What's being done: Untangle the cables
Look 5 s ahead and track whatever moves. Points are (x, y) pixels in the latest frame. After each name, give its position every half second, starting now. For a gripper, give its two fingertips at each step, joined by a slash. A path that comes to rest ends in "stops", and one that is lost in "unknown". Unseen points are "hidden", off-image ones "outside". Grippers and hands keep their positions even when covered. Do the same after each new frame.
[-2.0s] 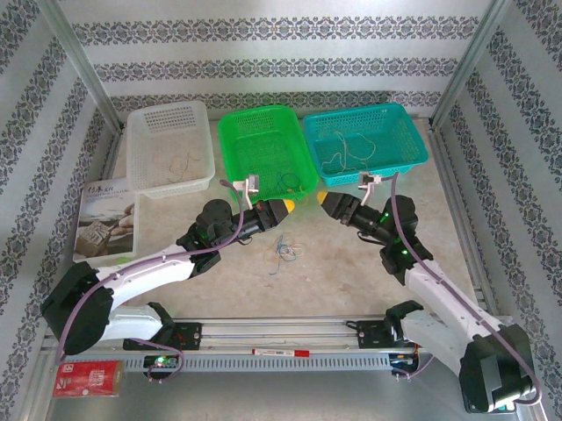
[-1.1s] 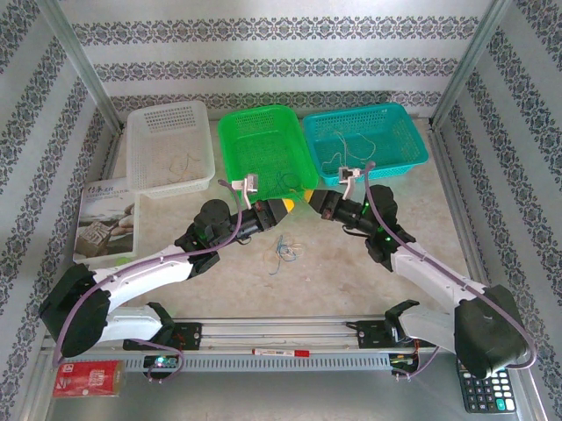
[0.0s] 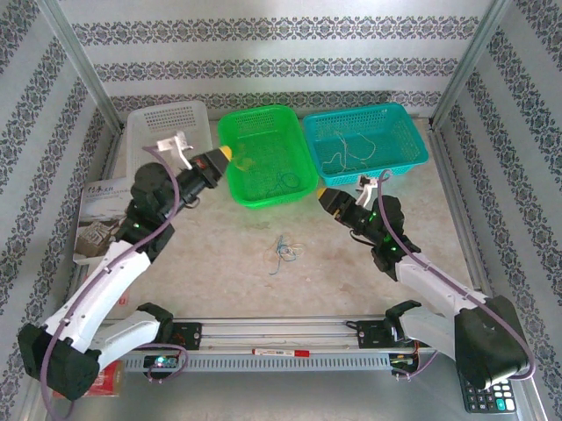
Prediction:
yellow cable: (241, 160) (196, 162) (185, 163) stops
yellow cable: (275, 252) (275, 252) (275, 252) (275, 252) (275, 252) (275, 252) (275, 253) (275, 256) (277, 246) (280, 227) (281, 216)
robot's left gripper: (229, 150)/(229, 150) (184, 129)/(184, 129) (160, 131)/(177, 124) (171, 153)/(193, 141) (225, 217)/(244, 214) (249, 247)/(262, 249) (261, 251)/(269, 254) (264, 252)/(270, 254) (269, 246)/(269, 246) (272, 228)/(272, 228) (271, 216)/(271, 216)
robot's right gripper: (319, 191)/(325, 197) (315, 211)/(322, 214) (313, 227)/(321, 229) (303, 239)/(313, 240) (290, 246)/(298, 244) (288, 246)/(296, 244) (300, 243)/(307, 242) (301, 243)/(308, 242) (294, 244)/(300, 244) (282, 242)/(286, 242) (278, 240)/(286, 240)

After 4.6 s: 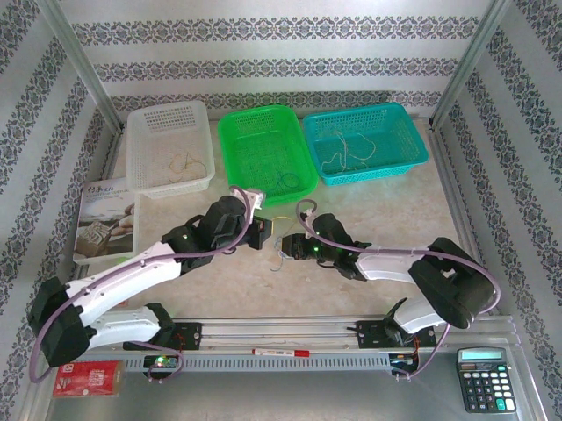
yellow cable: (280, 224) (281, 214) (283, 204) (283, 200) (282, 199) (259, 196) (244, 180) (220, 172) (190, 168) (175, 167) (180, 168)
robot's left gripper: (272, 225)/(272, 225) (270, 215)/(270, 215) (269, 211)/(269, 211) (269, 211)/(269, 211) (270, 209)/(270, 209) (252, 191)/(252, 191) (235, 172)/(235, 172) (183, 143)/(183, 143) (151, 135)/(151, 135) (142, 140)/(164, 126) (188, 167)/(210, 157)
robot's right gripper: (281, 243)/(286, 243) (279, 236)/(287, 235) (295, 226)/(306, 224) (291, 218)/(303, 215) (280, 218)/(288, 216) (289, 226)/(289, 226) (288, 226)/(295, 225) (291, 226)/(301, 225) (299, 235)/(309, 233) (309, 229)/(320, 229) (298, 222)/(309, 221)

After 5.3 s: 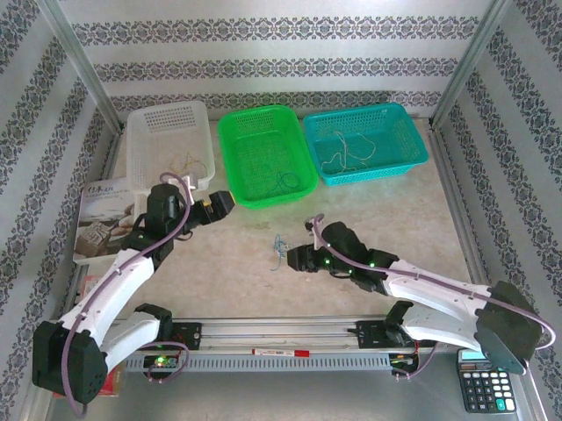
blue cable: (281, 250) (281, 250) (281, 241) (280, 231) (279, 220) (283, 215) (284, 213) (283, 213) (280, 227) (279, 235) (279, 232)
white cable: (288, 249) (288, 249) (288, 243) (287, 235) (286, 227) (288, 222) (288, 220) (284, 219) (281, 231) (281, 239) (280, 239)
robot's left gripper: (210, 204)/(232, 197) (214, 210)/(236, 203) (217, 210)/(239, 203) (219, 210)/(241, 203) (241, 208)/(255, 202) (266, 217)/(276, 213) (273, 212)/(278, 210) (276, 210)/(278, 209) (278, 209)/(278, 209) (283, 199)/(283, 199) (286, 200)/(286, 200)
robot's right gripper: (287, 254)/(297, 252) (279, 265)/(289, 263) (272, 264)/(279, 262) (273, 244)/(273, 244) (281, 217)/(281, 217) (282, 212)/(282, 212) (284, 210)/(284, 210) (284, 210)/(284, 210) (287, 209)/(291, 212) (301, 222)/(311, 219) (286, 218)/(298, 209)

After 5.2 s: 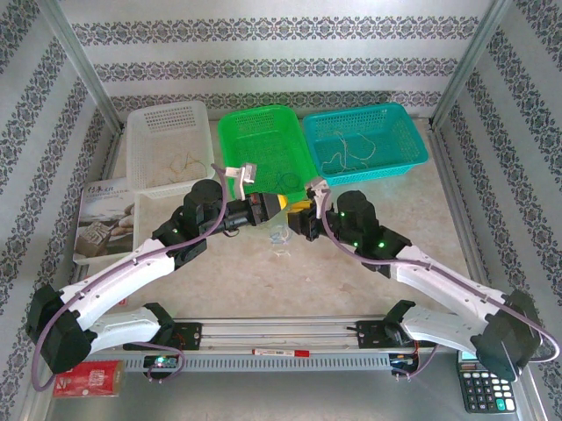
blue cable: (279, 231) (284, 222) (288, 210) (290, 209) (290, 208) (289, 206) (305, 196) (342, 184) (380, 172) (412, 162) (358, 181)
white cable: (280, 239) (283, 230) (288, 220) (291, 218) (291, 218) (286, 217) (288, 220) (275, 232) (261, 244) (248, 255) (248, 257)
robot's left gripper: (287, 201)/(287, 201) (263, 200)/(276, 201) (250, 220)/(269, 228) (261, 227)/(278, 239) (269, 228)/(286, 240) (280, 226)/(288, 232) (274, 233)/(274, 233) (245, 245)/(245, 245) (241, 252)/(241, 252) (240, 255)/(240, 255) (239, 235)/(261, 240)
robot's right gripper: (285, 212)/(291, 208) (297, 198)/(297, 198) (301, 189)/(301, 189) (302, 186)/(302, 186) (302, 186)/(302, 186) (300, 187)/(300, 187) (328, 164)/(328, 164) (371, 144)/(371, 144) (402, 139)/(402, 139) (439, 135)/(439, 135) (386, 139)/(386, 139)

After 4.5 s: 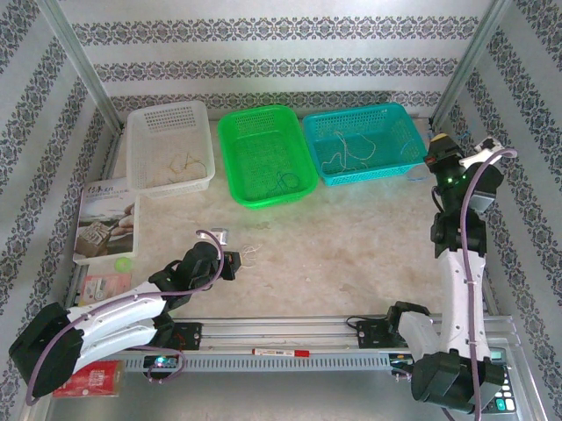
blue cable: (415, 160) (361, 180) (307, 199) (281, 193) (280, 156) (296, 130) (294, 137) (279, 153) (261, 170) (249, 180) (260, 159)
robot's left gripper: (240, 255)/(240, 255) (238, 237)/(259, 242) (255, 205)/(277, 219) (278, 199)/(285, 203) (279, 218)/(282, 220) (271, 221)/(275, 223) (258, 216)/(272, 224) (252, 210)/(268, 218) (243, 190)/(264, 201) (253, 184)/(259, 187) (274, 198)/(274, 198)
robot's right gripper: (438, 136)/(438, 136) (391, 138)/(391, 138) (315, 160)/(315, 160) (273, 165)/(273, 165) (291, 114)/(291, 114) (314, 89)/(314, 89) (297, 103)/(297, 103) (281, 121)/(281, 121) (262, 140)/(262, 140) (248, 156)/(248, 156) (263, 115)/(263, 115)

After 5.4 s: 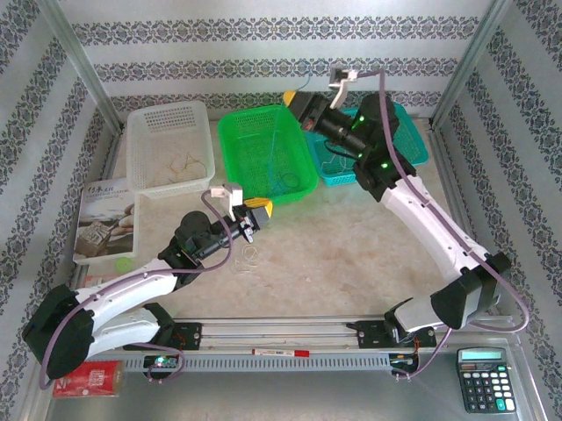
blue cable: (277, 151) (279, 140) (283, 145) (276, 167) (272, 178) stops
white cable: (247, 259) (247, 259) (247, 259) (247, 259) (247, 259) (247, 259) (247, 259) (253, 246) (263, 224) (280, 210) (287, 206)
robot's left gripper: (269, 202)/(271, 203) (261, 213)/(269, 218) (237, 211)/(253, 220) (233, 215)/(253, 222) (226, 215)/(250, 220) (210, 225)/(236, 221) (208, 226)/(234, 221) (208, 226)/(234, 221) (221, 225)/(245, 225) (239, 223)/(258, 226) (253, 218)/(265, 221)
robot's right gripper: (286, 95)/(286, 95) (302, 74)/(302, 74) (277, 105)/(277, 105) (267, 127)/(278, 132) (276, 143)/(288, 145) (258, 230)/(271, 227) (250, 251)/(262, 250) (253, 253)/(253, 253) (269, 220)/(269, 220) (295, 201)/(295, 201) (297, 201)/(297, 201)

